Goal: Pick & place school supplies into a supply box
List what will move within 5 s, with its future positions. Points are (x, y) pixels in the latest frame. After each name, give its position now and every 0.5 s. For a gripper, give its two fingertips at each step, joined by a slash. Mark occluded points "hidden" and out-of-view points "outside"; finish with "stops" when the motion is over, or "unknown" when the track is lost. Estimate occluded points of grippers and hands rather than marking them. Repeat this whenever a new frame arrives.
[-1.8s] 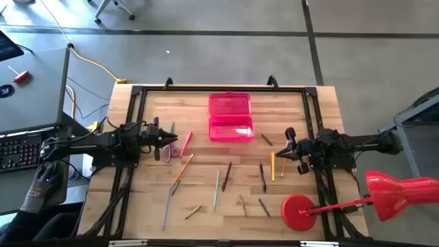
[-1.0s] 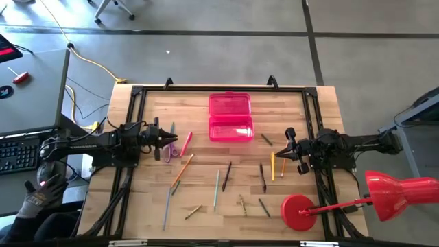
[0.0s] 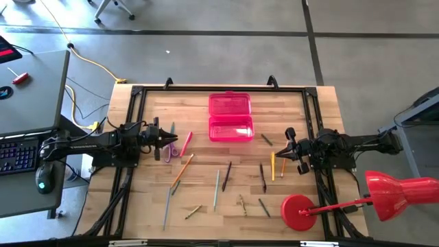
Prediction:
robot's left gripper: (178, 137)/(178, 141) (178, 138)/(178, 141) (178, 138)/(178, 141) (178, 138)/(178, 141) (178, 138)/(178, 141) (178, 138)/(178, 141) (178, 136)/(178, 139) (174, 131)/(175, 133) (174, 129)/(176, 130) (165, 135)/(167, 136) (164, 143)/(166, 145)
robot's right gripper: (275, 156)/(275, 156) (275, 156)/(275, 156) (275, 156)/(275, 156) (275, 156)/(275, 156) (275, 156)/(275, 156) (275, 156)/(275, 156) (275, 156)/(275, 156) (276, 150)/(276, 150) (279, 148)/(279, 148) stops

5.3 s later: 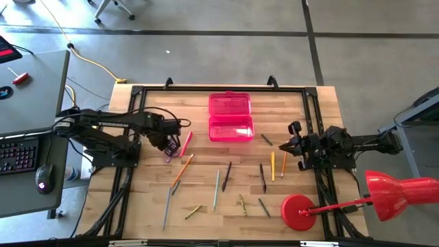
purple-handled scissors: (171, 145) (171, 145) (171, 145) (172, 145) (173, 146) (178, 142) (199, 129) (225, 120) (230, 122) (232, 124) (230, 126)
robot's left gripper: (162, 146)/(165, 148) (163, 147)/(165, 149) (161, 147)/(165, 150) (159, 146)/(165, 150) (164, 148)/(167, 151) (171, 145)/(172, 145) (196, 122)/(196, 122) (216, 122)/(216, 122) (221, 122)/(221, 122) (225, 121)/(225, 121) (218, 130)/(218, 130)

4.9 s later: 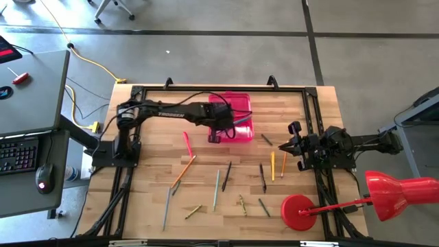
purple-handled scissors: (232, 125) (225, 132) (217, 130) (213, 130) (219, 133) (216, 137) (219, 136) (219, 137) (217, 139) (215, 140) (214, 141)
pink plastic supply box: (230, 117) (220, 124) (221, 123) (221, 122) (220, 123) stops
robot's left gripper: (221, 127)/(221, 127) (218, 129)/(217, 130) (217, 123)/(217, 124) (205, 127)/(205, 128) (213, 131)/(213, 131) (208, 135)/(208, 135) (214, 132)/(214, 136) (215, 135)/(214, 140) (211, 138)/(210, 142) (210, 135)/(209, 140) (203, 131)/(203, 135)

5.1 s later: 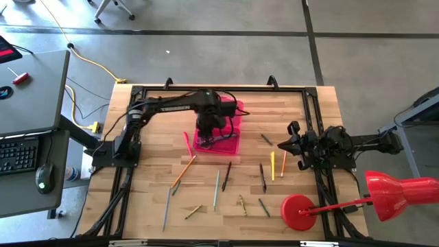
dark crayon: (267, 140) (267, 140) (267, 140) (267, 140) (267, 140) (267, 140) (267, 140) (266, 139) (254, 145) (223, 149) (210, 144)
robot's left gripper: (203, 135)/(203, 139) (182, 133)/(184, 138) (188, 139)/(190, 143) (189, 124)/(192, 127) (191, 122)/(194, 125) (193, 120)/(196, 124) (193, 120)/(196, 123) (193, 118)/(197, 120) (198, 126)/(201, 129) (200, 132)/(202, 135) (200, 133)/(202, 137)
robot's right gripper: (277, 146)/(277, 146) (279, 138)/(279, 138) (270, 135)/(271, 131) (269, 139)/(271, 136) (267, 139)/(269, 136) (266, 140)/(268, 137) (266, 140)/(267, 138) (264, 142)/(265, 141) (252, 147)/(252, 147) (221, 147)/(221, 147) (214, 146)/(214, 145)

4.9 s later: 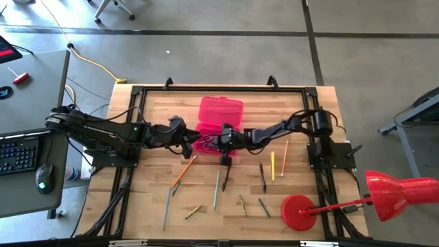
robot's left gripper: (200, 133)/(202, 137) (199, 133)/(201, 137) (178, 141)/(181, 144) (183, 139)/(187, 140) (181, 138)/(185, 139) (177, 142)/(181, 144) (190, 147)/(194, 149) (187, 150)/(191, 151) (175, 148)/(178, 150) (167, 145)/(172, 149) (174, 141)/(179, 146)
robot's right gripper: (214, 147)/(214, 146) (214, 147)/(214, 144) (212, 151)/(212, 146) (212, 161)/(211, 156) (213, 161)/(212, 157) (213, 162)/(213, 158) stops

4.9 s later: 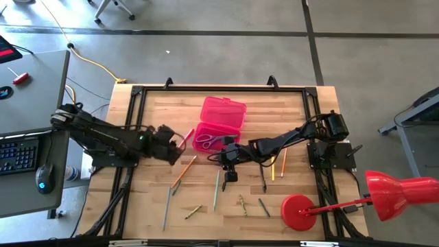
purple-handled scissors: (213, 140) (213, 140) (213, 140) (213, 140) (213, 140) (217, 141) (224, 142) stops
pink marker: (185, 139) (185, 139) (185, 139) (185, 140) (186, 141) (190, 142) (206, 139) (225, 139) (230, 143) stops
robot's left gripper: (171, 137)/(176, 142) (178, 141)/(183, 146) (178, 143)/(184, 148) (176, 141)/(182, 145) (178, 142)/(179, 143) (186, 145)/(187, 145) (204, 143)/(204, 145) (219, 142)/(219, 144) (225, 140)/(226, 145) (218, 133)/(219, 141) (186, 130)/(190, 138)
robot's right gripper: (215, 165)/(215, 160) (214, 165)/(214, 160) (214, 164)/(213, 160) (214, 165)/(213, 160) (213, 166)/(213, 162) (212, 177)/(211, 172) (221, 177)/(221, 172) (243, 162)/(244, 157) (243, 162)/(245, 157) (249, 162)/(250, 158) (250, 160)/(252, 156)

